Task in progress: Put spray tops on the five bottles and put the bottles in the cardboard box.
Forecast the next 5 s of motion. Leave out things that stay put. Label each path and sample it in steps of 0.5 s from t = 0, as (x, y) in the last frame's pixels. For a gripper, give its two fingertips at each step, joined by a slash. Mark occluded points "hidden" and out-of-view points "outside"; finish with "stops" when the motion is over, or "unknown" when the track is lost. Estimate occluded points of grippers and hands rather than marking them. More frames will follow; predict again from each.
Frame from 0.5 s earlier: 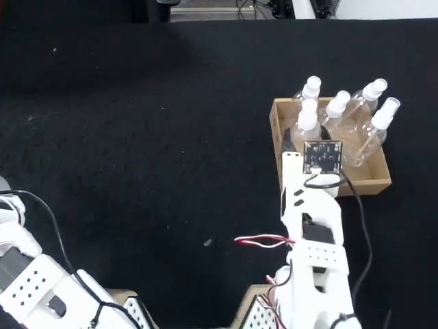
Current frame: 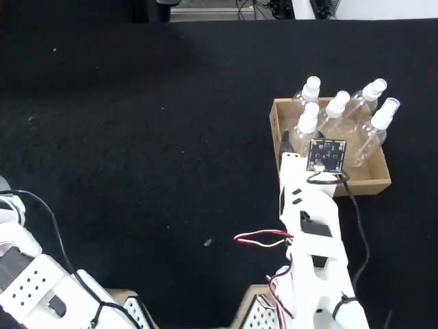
clear spray bottle: (303, 136) (304, 138) (305, 140) (306, 142) (307, 141) (308, 141) (309, 145) (312, 154) stops
right gripper: (286, 130)/(320, 131) (287, 133)/(321, 134) (288, 137)/(321, 137) (289, 138)/(322, 139) (291, 138)/(324, 139) (292, 139)/(325, 140) (292, 141)/(328, 143) (290, 143)/(337, 146) (297, 142)/(342, 147) (305, 168)/(338, 173) (294, 202)/(309, 202)

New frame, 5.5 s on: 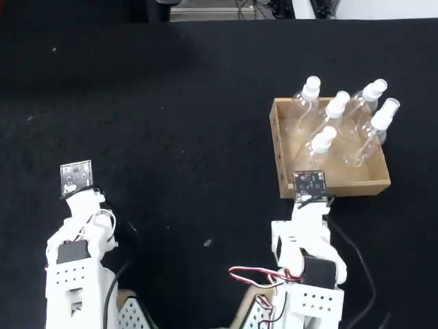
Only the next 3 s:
left gripper: (94, 217)/(101, 215) (90, 217)/(96, 215) (94, 223)/(101, 221) (94, 223)/(101, 221) (94, 223)/(101, 221) (102, 222)/(109, 221) (103, 222)/(109, 221)

